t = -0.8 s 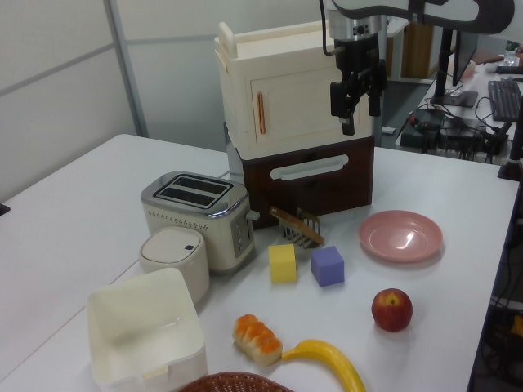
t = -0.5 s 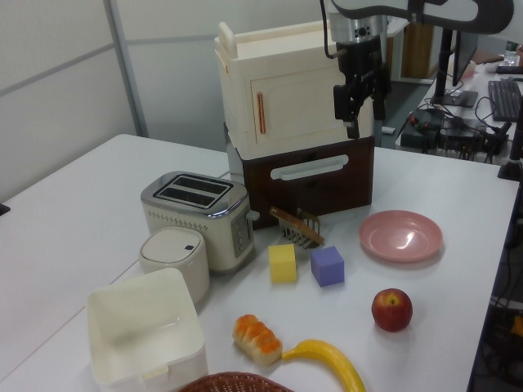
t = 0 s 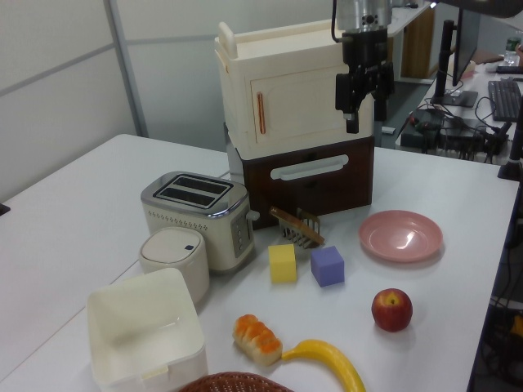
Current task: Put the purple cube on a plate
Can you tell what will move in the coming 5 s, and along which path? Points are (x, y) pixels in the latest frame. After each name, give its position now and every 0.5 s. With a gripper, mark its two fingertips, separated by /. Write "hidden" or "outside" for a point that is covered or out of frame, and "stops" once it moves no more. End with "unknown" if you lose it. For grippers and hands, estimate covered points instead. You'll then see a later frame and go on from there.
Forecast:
purple cube: (327, 266) (327, 266) (327, 266) (327, 266) (327, 266) (327, 266) (327, 266) (327, 266) (331, 266) (335, 265) (337, 263)
gripper: (380, 121)/(354, 133) (373, 127)/(353, 139) (357, 143)/(330, 155) (336, 188)/(307, 200) (341, 206)/(311, 218) (350, 226)/(317, 239) (349, 237)/(316, 251) (353, 245)/(317, 255) (355, 252)/(320, 264) (352, 260)/(325, 270) (349, 261)/(327, 270)

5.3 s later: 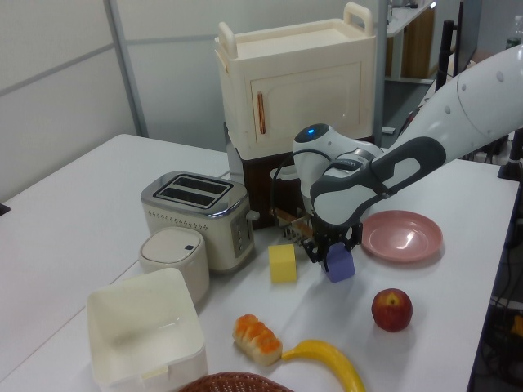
purple cube: (337, 262) (346, 247) (367, 219) (403, 204) (409, 211) (412, 221) (416, 230) stops
gripper: (348, 260)/(327, 269) (345, 253)/(324, 262) (377, 217)/(355, 226) (414, 202)/(394, 212) (420, 208)/(401, 218) (424, 204)/(395, 221) (421, 202)/(391, 220) (383, 173)/(353, 192) (349, 161)/(317, 178) (334, 157)/(304, 176) unknown

